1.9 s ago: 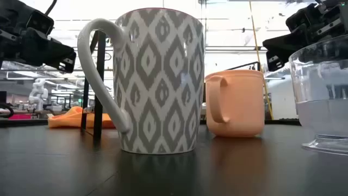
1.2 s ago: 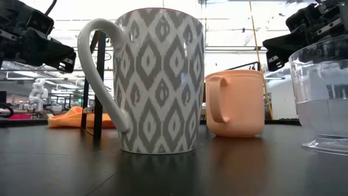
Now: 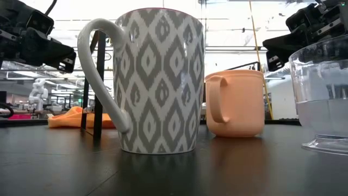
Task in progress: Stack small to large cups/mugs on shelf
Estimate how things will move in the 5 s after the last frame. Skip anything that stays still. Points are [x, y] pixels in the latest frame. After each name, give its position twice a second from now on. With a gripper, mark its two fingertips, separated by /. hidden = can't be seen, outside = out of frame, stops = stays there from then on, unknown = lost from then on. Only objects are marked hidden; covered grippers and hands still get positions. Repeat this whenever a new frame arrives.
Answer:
left gripper: [75, 51]/[71, 72] [75, 51]/[71, 72] [75, 51]/[71, 72] [75, 51]/[71, 72] [75, 51]/[71, 72] [75, 51]/[71, 72] [75, 51]/[71, 72] [75, 51]/[71, 72] [75, 49]/[71, 71] [75, 44]/[71, 70] [75, 33]/[71, 62]
right gripper: [263, 44]/[270, 70] [263, 44]/[270, 70] [263, 44]/[270, 70] [263, 44]/[270, 70] [263, 44]/[270, 70] [263, 44]/[270, 70] [263, 44]/[270, 70] [263, 43]/[270, 70] [263, 35]/[268, 62] [263, 33]/[268, 60] [260, 39]/[268, 64]

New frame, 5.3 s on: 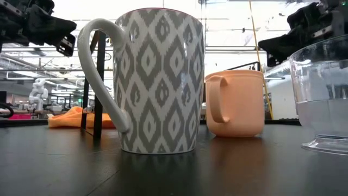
grey and white patterned mug: [153, 79] [153, 79] [153, 79] [153, 79] [153, 79] [153, 79] [153, 79] [153, 79] [153, 79] [145, 76] [142, 76]
left gripper: [76, 25]/[71, 55] [78, 27]/[71, 55] [78, 23]/[71, 54] [78, 19]/[71, 51] [78, 18]/[71, 51] [78, 19]/[71, 53] [78, 22]/[71, 54] stops
right gripper: [258, 44]/[269, 66] [253, 22]/[261, 47] [231, 2]/[237, 17] [195, 0]/[206, 10] [174, 1]/[192, 16] [163, 6]/[186, 26] [155, 14]/[181, 37] [158, 21]/[190, 42] [166, 35]/[199, 54] [167, 47]/[199, 63] [168, 44]/[200, 60]

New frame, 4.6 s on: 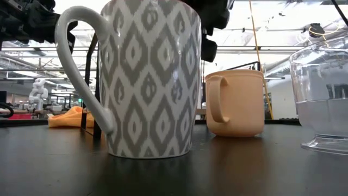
grey and white patterned mug: [142, 76] [142, 76] [142, 76] [142, 76] [142, 76] [145, 75] [157, 70] [169, 65] [170, 53] [169, 38] [170, 17]
left gripper: [78, 22]/[71, 54] [78, 24]/[71, 54] [77, 25]/[71, 55] [77, 26]/[71, 56] [77, 27]/[70, 56] [77, 28]/[70, 57] [77, 28]/[70, 58] [77, 29]/[69, 59] stops
right gripper: [167, 49]/[198, 65] [168, 43]/[201, 58] [168, 37]/[204, 52] [169, 34]/[203, 49] [172, 39]/[200, 54] [176, 42]/[198, 56] [184, 35]/[201, 45] [191, 28]/[203, 35] [190, 20]/[199, 26] [186, 11]/[193, 18] [184, 1]/[190, 3]

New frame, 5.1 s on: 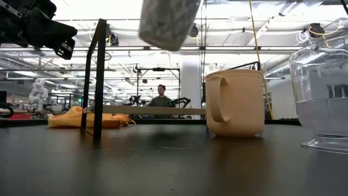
grey and white patterned mug: [170, 13] [182, 38] [170, 57] [166, 68] [169, 72] [172, 77] [173, 80] [171, 80] stops
left gripper: [77, 31]/[70, 59] [77, 31]/[70, 58] [78, 28]/[70, 57] [78, 28]/[70, 57] [78, 29]/[70, 57] [78, 29]/[70, 57] [78, 29]/[70, 57] [78, 29]/[70, 57] [78, 29]/[70, 57] [81, 18]/[72, 47] [83, 7]/[74, 37]
right gripper: [184, 0]/[189, 0] [185, 20]/[190, 23] [175, 40]/[180, 43] [172, 51]/[177, 54] [173, 55]/[178, 58] [174, 60]/[180, 62] [174, 62]/[178, 63] [171, 61]/[170, 59] [169, 61]/[163, 56] [182, 38]/[183, 36] [195, 14]/[202, 17]

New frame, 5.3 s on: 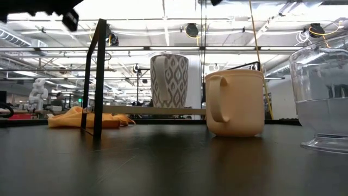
left gripper: [85, 0]/[75, 30] [130, 4]/[109, 26] [162, 16]/[137, 30] [168, 20]/[142, 32] [166, 29]/[142, 38] [170, 45]/[147, 49] [168, 50]/[150, 48] [164, 53]/[154, 44] [164, 57]/[166, 42] [167, 61]/[170, 45] [167, 66]/[173, 53]
right gripper: [202, 0]/[214, 5] [216, 9]/[231, 25] [232, 14]/[247, 33] [258, 18]/[269, 43] [269, 15]/[278, 46] [269, 18]/[278, 49] [268, 24]/[277, 53] [267, 29]/[277, 56] [267, 29]/[277, 56] [267, 30]/[277, 56] [267, 32]/[277, 57]

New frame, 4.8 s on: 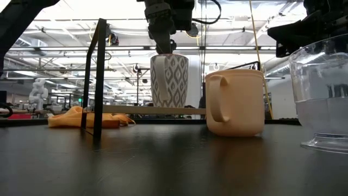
grey and white patterned mug: [169, 80] [169, 80] [169, 80] [169, 80] [169, 80] [169, 80] [173, 79] [169, 81] [165, 82] [158, 81] [155, 80]
left gripper: [167, 64]/[172, 51] [167, 68]/[174, 56] [164, 71]/[171, 60] [164, 71]/[171, 61] [165, 71]/[171, 62] [165, 70]/[166, 65] [164, 69]/[158, 64] [161, 70]/[156, 65] [158, 70]/[153, 65] [153, 66]/[149, 62] [150, 63]/[147, 60]

